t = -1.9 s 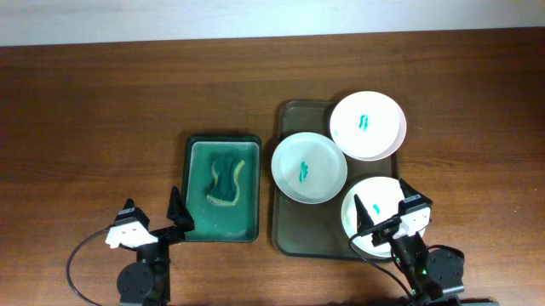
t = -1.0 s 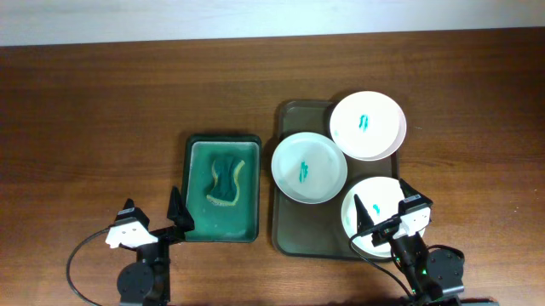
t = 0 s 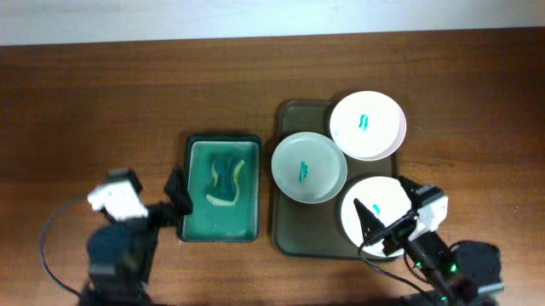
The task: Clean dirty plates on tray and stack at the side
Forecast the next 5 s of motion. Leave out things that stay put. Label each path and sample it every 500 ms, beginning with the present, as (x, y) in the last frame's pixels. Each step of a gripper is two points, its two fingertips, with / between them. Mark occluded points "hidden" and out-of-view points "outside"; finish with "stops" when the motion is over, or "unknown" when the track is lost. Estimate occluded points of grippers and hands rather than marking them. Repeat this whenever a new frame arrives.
green and yellow sponge: (225, 181) (225, 181) (224, 179) (224, 179) (225, 174) (226, 167) (257, 153) (312, 174) (323, 174) (314, 176) (311, 172)
robot's left gripper: (132, 177)/(178, 168) (172, 147)/(212, 137) (220, 170)/(237, 170) (215, 170)/(235, 169) (229, 186)/(229, 186) (228, 162)/(228, 162) (261, 146)/(261, 146) (313, 173)/(313, 173) (308, 162)/(308, 162) (327, 179)/(327, 179) (309, 163)/(309, 163)
robot's right gripper: (357, 199)/(398, 178) (346, 164)/(385, 150) (340, 172)/(360, 170) (349, 173)/(364, 172) (353, 174)/(368, 177) (344, 168)/(352, 169) (344, 173)/(344, 173) (350, 174)/(350, 174) stops

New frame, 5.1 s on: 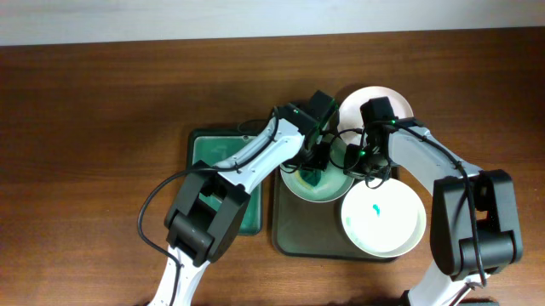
pale blue plate: (318, 167) (318, 167) (319, 165) (331, 151) (327, 146) (328, 144) (328, 144) (336, 140) (400, 156) (465, 171) (465, 171)
green and yellow sponge: (311, 171) (227, 146) (225, 181) stops
robot's left gripper: (316, 168)/(316, 168) (233, 139)/(233, 139) (215, 171)/(236, 169) (200, 158)/(243, 152) stops
robot's right gripper: (352, 175)/(353, 175) (352, 175)/(353, 175) (354, 168)/(354, 168) (370, 149)/(370, 149) (358, 148)/(358, 148) (358, 148)/(358, 147) (359, 147)/(359, 147) (365, 146)/(365, 146) (463, 152)/(463, 152) (478, 173)/(491, 198) (408, 205)/(430, 214)

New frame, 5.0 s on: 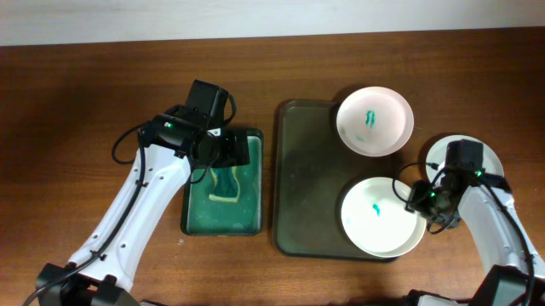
white plate: (383, 217) (324, 196) (324, 197) (324, 197) (324, 197) (324, 197) (324, 195) (323, 184) (322, 180) stops
green and yellow sponge: (225, 180) (225, 180) (226, 182) (227, 185) (223, 189) (222, 191) (232, 193) (285, 185) (312, 183) (322, 184) (320, 181)
robot's left gripper: (200, 158)/(243, 152) (200, 158)/(243, 152) (207, 158)/(232, 155) (225, 194)/(228, 194) (225, 168)/(225, 168) (207, 169)/(231, 169) (225, 188)/(225, 188) (282, 150)/(282, 150) (330, 175)/(330, 175) (307, 161)/(307, 161) (333, 181)/(333, 181)
robot's right gripper: (408, 205)/(430, 214) (364, 195)/(364, 195) (359, 176)/(372, 177) (360, 179)/(373, 180) (360, 179)/(373, 180) (360, 179)/(373, 180) (364, 178)/(379, 180) (357, 192)/(358, 192) stops

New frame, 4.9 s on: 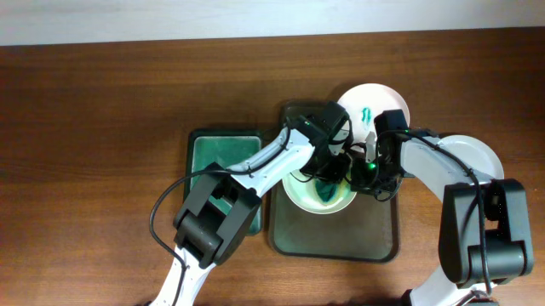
white plate: (320, 178) (318, 180) (317, 181) (325, 181) (342, 181) (347, 159) (347, 159) (342, 155) (352, 155) (456, 166) (465, 169)
green and yellow sponge: (330, 185) (281, 164) (242, 165) (228, 186) stops
robot's left gripper: (341, 181)/(341, 181) (292, 166)/(292, 166) (228, 146)/(228, 146) (209, 160)/(250, 158) stops
robot's right gripper: (353, 191)/(354, 191) (352, 191)/(352, 192) (352, 191)/(352, 192) (370, 176)/(370, 177) (378, 179)/(378, 179) (380, 161)/(380, 161) (380, 161)/(380, 161) (369, 152)/(369, 152) (371, 155)/(371, 155) (511, 187)/(511, 187) (426, 123)/(442, 131)

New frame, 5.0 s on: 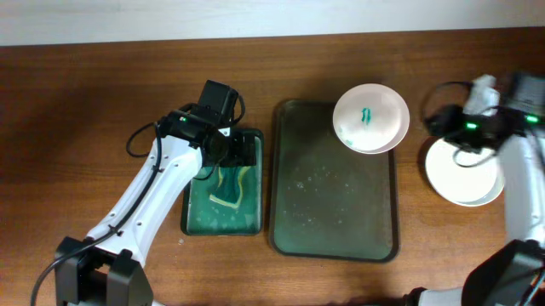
pale pink plate: (371, 118) (366, 122) (332, 184) (328, 187) (327, 188) (327, 188) (327, 188) (324, 187) stops
green and yellow sponge: (229, 184) (229, 184) (229, 184) (228, 183) (228, 185) (227, 182) (230, 167) (277, 165) (318, 190) (295, 176) (330, 195)
robot's left gripper: (208, 158)/(250, 155) (208, 158)/(250, 155) (208, 158)/(250, 155) (218, 162)/(241, 161) (229, 169)/(242, 170) (234, 184)/(234, 184) (228, 182)/(228, 182) (288, 139)/(288, 139) (326, 186)/(326, 186) (296, 174)/(296, 174) (334, 192)/(334, 192)
robot's right gripper: (426, 123)/(442, 131) (400, 128)/(400, 128) (370, 183)/(370, 183) (365, 174)/(380, 175) (365, 175)/(380, 176) (365, 176)/(380, 177) (367, 181)/(381, 182) (356, 190)/(357, 190) stops

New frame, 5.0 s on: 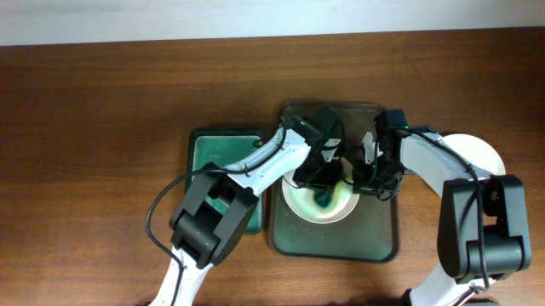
pale pink plate: (321, 186) (322, 184) (324, 182) (328, 178) (331, 175) (342, 175) (344, 170) (342, 168) (339, 165) (355, 156) (446, 165)
green and yellow sponge: (330, 195) (333, 191) (312, 187) (275, 183) (239, 179) (232, 178) stops
robot's left gripper: (334, 192)/(334, 192) (315, 174)/(315, 174) (315, 187)/(315, 187) (236, 139)/(236, 139) (215, 163)/(245, 161) (201, 143)/(245, 139) stops
robot's right gripper: (355, 192)/(355, 192) (355, 191)/(355, 191) (355, 191)/(355, 191) (355, 191)/(355, 191) (358, 187)/(358, 187) (388, 172)/(389, 172) (382, 166)/(382, 166) (369, 162)/(369, 162) (368, 160)/(368, 160) (382, 155)/(383, 154) (507, 188)/(507, 189)

